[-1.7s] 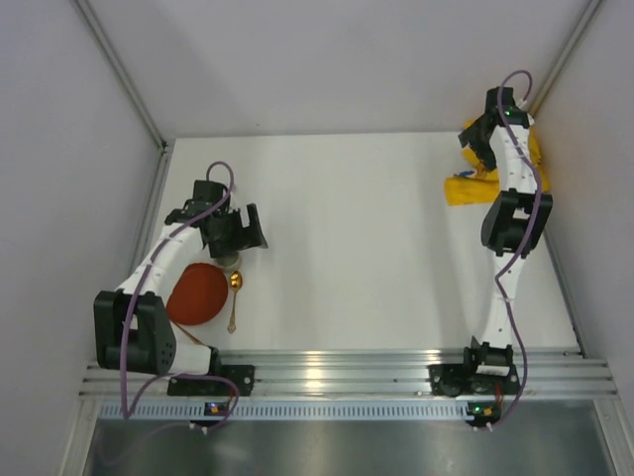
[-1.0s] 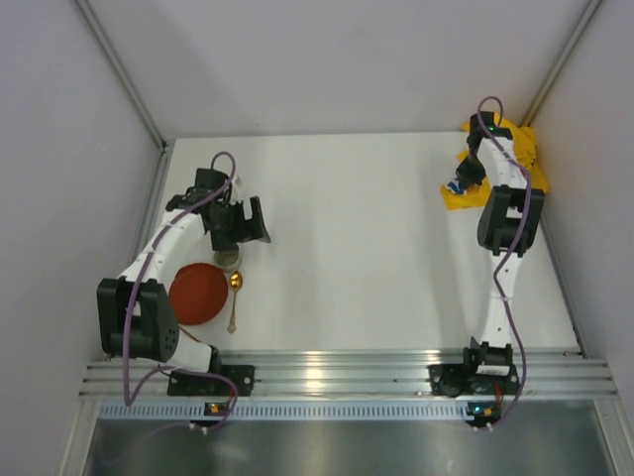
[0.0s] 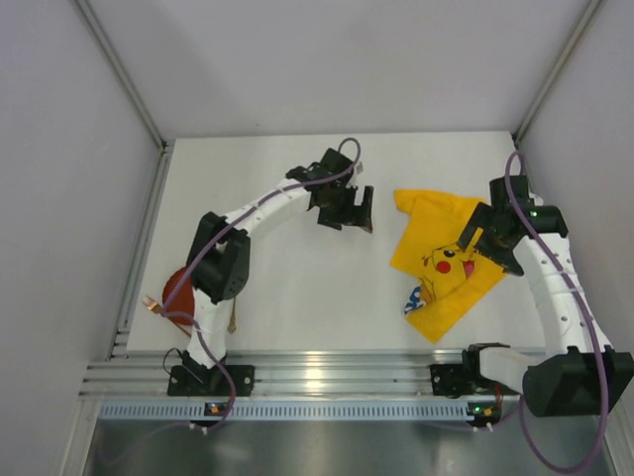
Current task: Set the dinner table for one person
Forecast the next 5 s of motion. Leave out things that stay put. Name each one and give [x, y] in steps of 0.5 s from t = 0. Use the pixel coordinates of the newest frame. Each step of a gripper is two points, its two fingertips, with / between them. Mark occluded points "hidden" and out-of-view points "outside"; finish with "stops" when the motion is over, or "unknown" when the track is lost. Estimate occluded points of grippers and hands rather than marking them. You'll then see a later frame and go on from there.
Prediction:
yellow Pikachu placemat: [448, 260] [448, 260] [448, 260] [441, 258] [410, 257] [381, 255] [377, 256] [373, 258] stops
robot's left gripper: [342, 229]/[371, 231] [379, 254]/[407, 259] [408, 261]/[409, 262] [391, 225]/[391, 225] [289, 266]/[310, 263] [289, 241]/[324, 239] [295, 234]/[325, 231] [276, 257]/[306, 253] [274, 231]/[306, 228] [213, 225]/[243, 210] [193, 242]/[217, 230]
robot's right gripper: [467, 250]/[504, 268] [458, 258]/[497, 274] [465, 275]/[505, 293] [458, 287]/[497, 305] [445, 285]/[482, 301] [430, 280]/[465, 295] [428, 280]/[428, 280] [435, 272]/[435, 272] [439, 269]/[439, 269] [429, 234]/[463, 248] [430, 260]/[464, 274]

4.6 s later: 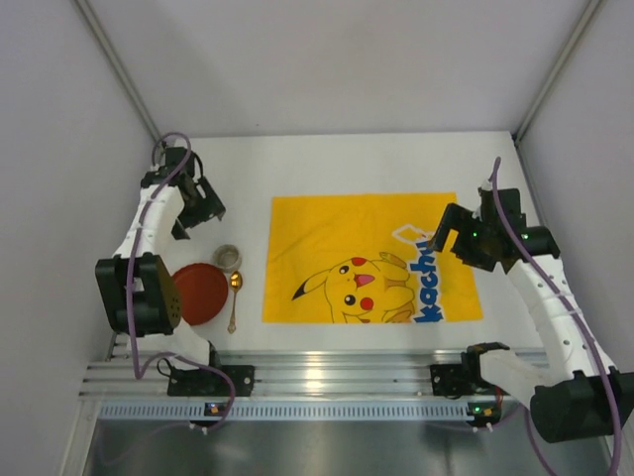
small grey cup: [227, 258] [227, 258] [227, 258] [268, 249] [322, 237] [366, 226] [387, 225] [421, 210] stops
robot's left gripper: [191, 236]/[219, 220] [196, 248]/[219, 237] [210, 258]/[221, 253] [222, 250]/[223, 250] [294, 215]/[295, 215] [353, 227]/[354, 227] [347, 229]/[379, 230] [285, 234]/[320, 229] [255, 247]/[291, 240] [222, 267]/[257, 255] [202, 276]/[233, 262]
robot's right gripper: [429, 246]/[463, 259] [431, 261]/[466, 275] [433, 270]/[468, 285] [431, 279]/[466, 294] [381, 231]/[409, 245] [360, 224]/[381, 234] [379, 237]/[388, 241] [420, 216]/[429, 221] [421, 213]/[428, 219] [419, 212]/[440, 229] [433, 195]/[458, 215]

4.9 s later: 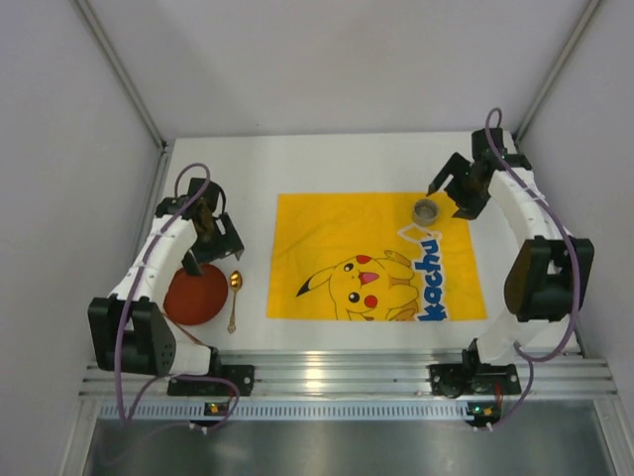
red plate: [196, 294] [196, 294] [195, 281] [240, 228] [332, 246] [357, 255] [363, 258] stops
gold spoon: [234, 299] [234, 299] [234, 299] [234, 299] hidden hidden hidden [234, 299] [236, 298] [241, 295] [253, 260]
robot's left gripper: [204, 274]/[236, 259] [207, 272]/[227, 263] [218, 275]/[218, 275] [246, 217]/[246, 217] [372, 239]/[372, 239] [391, 258]/[400, 258] [328, 244]/[362, 243] [231, 296]/[255, 283] [229, 311]/[250, 298] [242, 298]/[244, 297] [244, 281]/[244, 281]
robot's right gripper: [429, 196]/[453, 215] [431, 242]/[457, 261] [440, 238]/[467, 257] [424, 231]/[451, 248] [451, 248]/[485, 266] [459, 267]/[495, 285] [456, 267]/[492, 285] [448, 264]/[483, 282] [448, 264]/[482, 281] [449, 266]/[484, 282] [433, 257]/[467, 271]

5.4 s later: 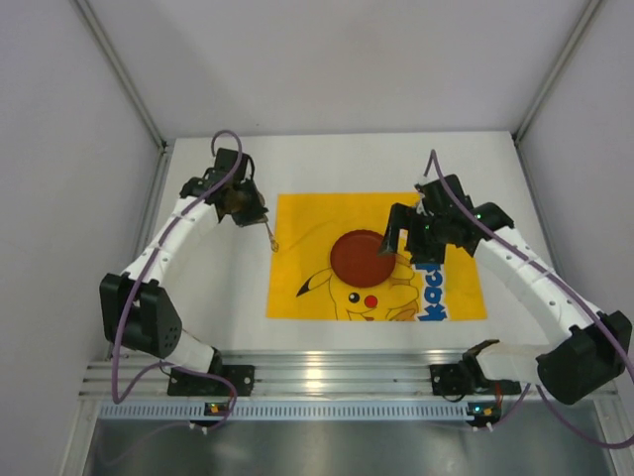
gold spoon: [266, 219] [299, 215] [318, 213] [348, 220] [389, 234] [413, 255] [413, 270] stops
robot's left gripper: [265, 220]/[265, 220] [304, 221]/[304, 221] [324, 214]/[324, 214] [317, 216]/[330, 211] [259, 223]/[288, 210] [251, 242]/[279, 230] [243, 248]/[271, 235] [202, 267]/[231, 246] [163, 319]/[178, 287] [163, 325]/[176, 295] [168, 313]/[176, 293]
robot's right gripper: [379, 253]/[410, 260] [350, 229]/[372, 238] [322, 242]/[334, 245] [324, 235]/[324, 235] [393, 257]/[393, 257] [407, 275]/[407, 275] [405, 283]/[425, 288] [412, 272]/[437, 277] stops

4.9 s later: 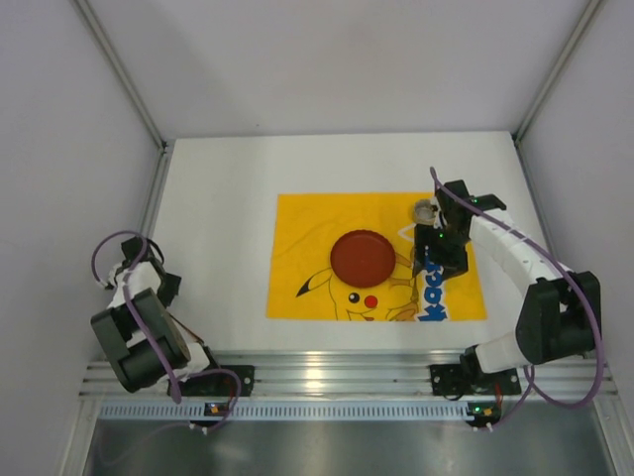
gold fork: [173, 317] [178, 293] [189, 287] [189, 286] [190, 276] [205, 239] [284, 232] [303, 250] stops
robot's left gripper: [168, 318]/[177, 297] [171, 276]/[175, 266] [183, 283]/[190, 273] [187, 292]/[192, 285] [190, 281]/[190, 281] [193, 229]/[193, 229] [288, 231]/[288, 231] [304, 246]/[304, 246] [279, 243]/[310, 242] [222, 230]/[256, 228] [214, 241]/[245, 238]
robot's right gripper: [415, 274]/[441, 278] [414, 272]/[440, 276] [413, 271]/[439, 276] [413, 276]/[438, 282] [414, 277]/[439, 283] [415, 253]/[441, 260] [423, 264]/[450, 273] [429, 282]/[456, 291] [430, 282]/[458, 291] [438, 252]/[474, 259] [455, 249]/[490, 256]

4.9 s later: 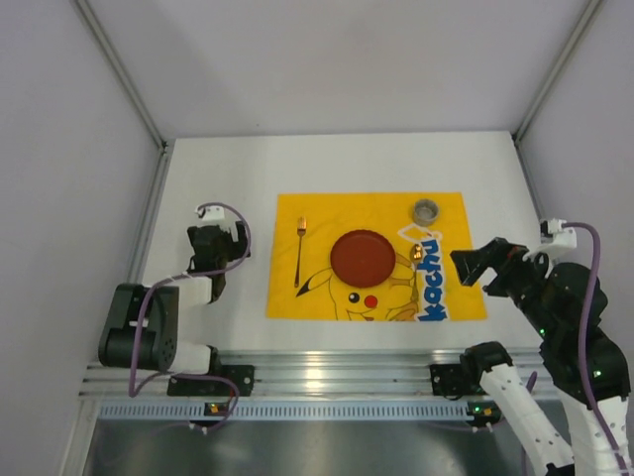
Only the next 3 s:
robot's right gripper: [455, 249]/[490, 255] [451, 243]/[486, 254] [441, 252]/[476, 256] [444, 227]/[479, 229] [436, 223]/[470, 221] stops

